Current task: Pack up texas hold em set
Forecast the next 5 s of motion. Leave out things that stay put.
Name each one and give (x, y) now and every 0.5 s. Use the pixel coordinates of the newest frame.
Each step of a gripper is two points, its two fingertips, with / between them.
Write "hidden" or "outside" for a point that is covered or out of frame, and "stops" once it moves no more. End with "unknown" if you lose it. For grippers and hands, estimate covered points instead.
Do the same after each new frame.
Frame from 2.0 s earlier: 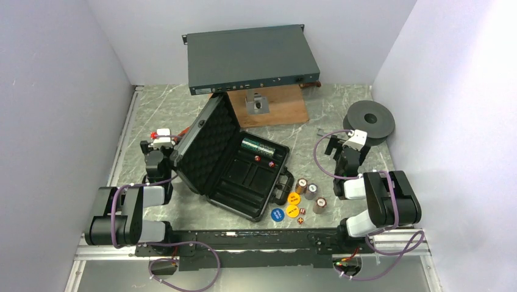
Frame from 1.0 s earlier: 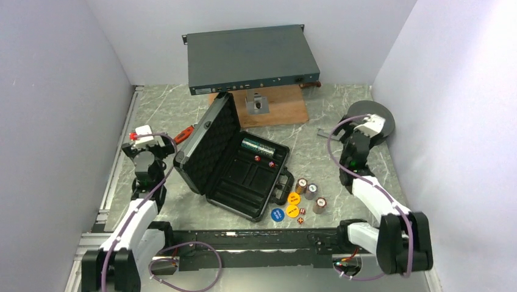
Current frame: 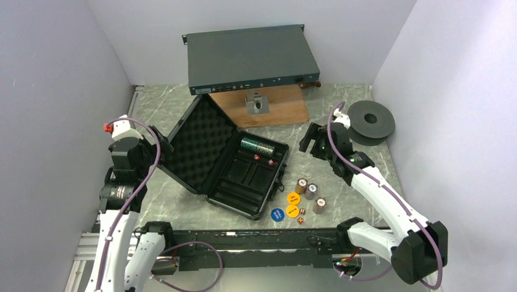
black poker case: (222, 159) (243, 156) (251, 155) (250, 154) (244, 153) (231, 153) stops
robot's left gripper: (143, 150)/(167, 138) (177, 147)/(197, 148) (185, 148)/(210, 152) (179, 146)/(205, 149) (177, 147)/(195, 147) (163, 150)/(186, 149) (156, 154)/(184, 154) (151, 154)/(179, 152) (160, 155)/(188, 157) stops
robot's right gripper: (302, 142)/(322, 149) (297, 158)/(313, 161) (300, 167)/(319, 171) (299, 166)/(309, 168) (294, 166)/(296, 166) (279, 162)/(282, 162) (271, 166)/(286, 166) (284, 158)/(308, 158) (298, 173)/(323, 172) (303, 178)/(324, 179) (303, 183)/(320, 183)

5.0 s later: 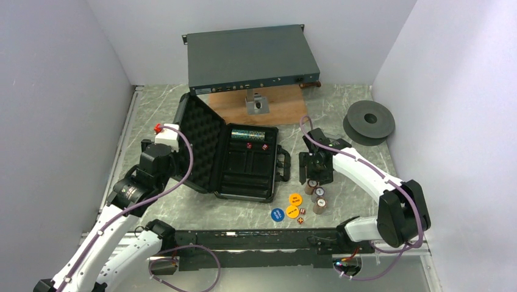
orange-brown chip stack: (310, 186) (310, 187) (305, 172) (291, 158) (281, 162) (272, 167) (268, 170) (268, 171) (269, 172) (269, 172) hidden
robot's left gripper: (162, 155)/(189, 158) (162, 155)/(189, 158) (167, 152)/(193, 157) (169, 149)/(195, 155) (163, 143)/(190, 155) (227, 147)/(239, 169) (257, 153)/(261, 178) (262, 158)/(266, 181) (267, 161)/(270, 180) (270, 168)/(271, 178) (262, 167)/(264, 177)
robot's right gripper: (303, 183)/(320, 183) (306, 183)/(316, 183) (304, 165)/(314, 165) (290, 155)/(299, 155) (283, 157)/(291, 157) (275, 161)/(282, 160) (271, 167)/(276, 166) (271, 168)/(276, 166) (271, 169)/(276, 167) (271, 169)/(276, 167) (272, 167)/(284, 161)

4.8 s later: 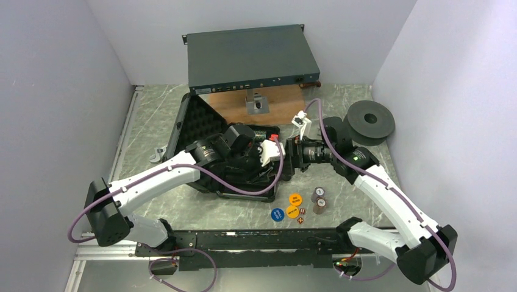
robot's left gripper: (266, 169)/(268, 179) (257, 162)/(260, 172) (247, 162)/(250, 172) (242, 170)/(244, 179) (240, 174)/(241, 183) (237, 175)/(238, 184) (236, 173)/(236, 182) (232, 171)/(233, 180) (232, 167)/(233, 188) (233, 153)/(236, 177) (213, 131)/(230, 150)
robot's right gripper: (270, 170)/(279, 165) (278, 160)/(296, 156) (281, 158)/(299, 155) (279, 159)/(297, 156) (279, 161)/(297, 158) stops

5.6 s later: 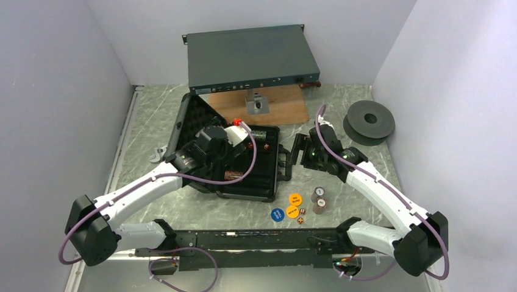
purple chip stack: (317, 194) (317, 194) (317, 194) (317, 194) (317, 194) (316, 194) (316, 181) (316, 166) (301, 158) (295, 153) (287, 155)
robot's left gripper: (212, 130)/(229, 148) (218, 131)/(234, 148) (219, 132)/(235, 148) (221, 135)/(236, 152) (223, 139)/(238, 156) (222, 138)/(237, 155) (229, 144)/(242, 166) (236, 156)/(244, 180) (241, 161)/(248, 186) (235, 149)/(244, 173) (241, 155)/(244, 174)
robot's right gripper: (289, 159)/(309, 163) (294, 158)/(315, 164) (304, 174)/(326, 180) (307, 182)/(328, 188) (309, 187)/(326, 192) (314, 189)/(324, 192) (317, 168)/(328, 171) (319, 158)/(330, 160) (300, 155)/(310, 156) (295, 146)/(305, 147) (287, 149)/(296, 150)

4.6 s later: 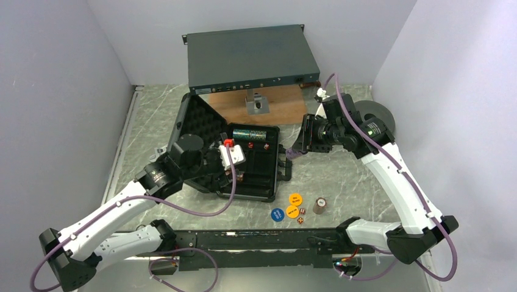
purple chip stack: (295, 152) (285, 156) (274, 163) (262, 169) (261, 170) (262, 170) hidden hidden hidden (254, 176) (254, 177)
robot's left gripper: (236, 149)/(244, 172) (242, 156)/(245, 176) (247, 155)/(251, 178) (257, 158)/(261, 178) (260, 166)/(262, 176) (259, 166)/(261, 176) (253, 165)/(256, 174) (251, 164)/(254, 173) (249, 167)/(249, 176) (247, 171)/(247, 180) (247, 172)/(247, 181)
robot's right gripper: (294, 147)/(304, 148) (286, 151)/(294, 151) (277, 158)/(284, 157) (267, 164)/(272, 162) (263, 164)/(268, 162) (262, 166)/(273, 162) (280, 153)/(302, 149) (288, 152)/(312, 147) (287, 155)/(310, 150) stops

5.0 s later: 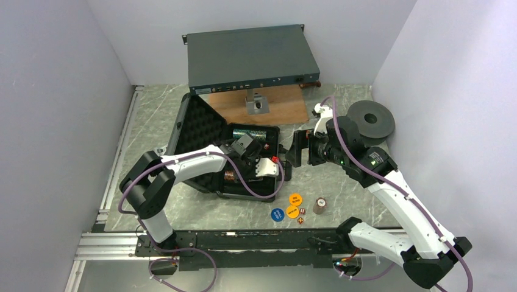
robot's left gripper: (247, 172)/(247, 181) (247, 161)/(247, 183) (237, 135)/(246, 159) (198, 126)/(222, 143) (196, 127)/(220, 142) stops
robot's right gripper: (286, 156)/(309, 151) (285, 156)/(308, 151) (282, 158)/(300, 155) (275, 174)/(278, 174) (263, 180)/(265, 180) (260, 180)/(262, 179) (256, 177)/(259, 176) (251, 167)/(264, 164) (276, 168)/(301, 165) (303, 184)/(329, 187) (311, 194)/(335, 201)

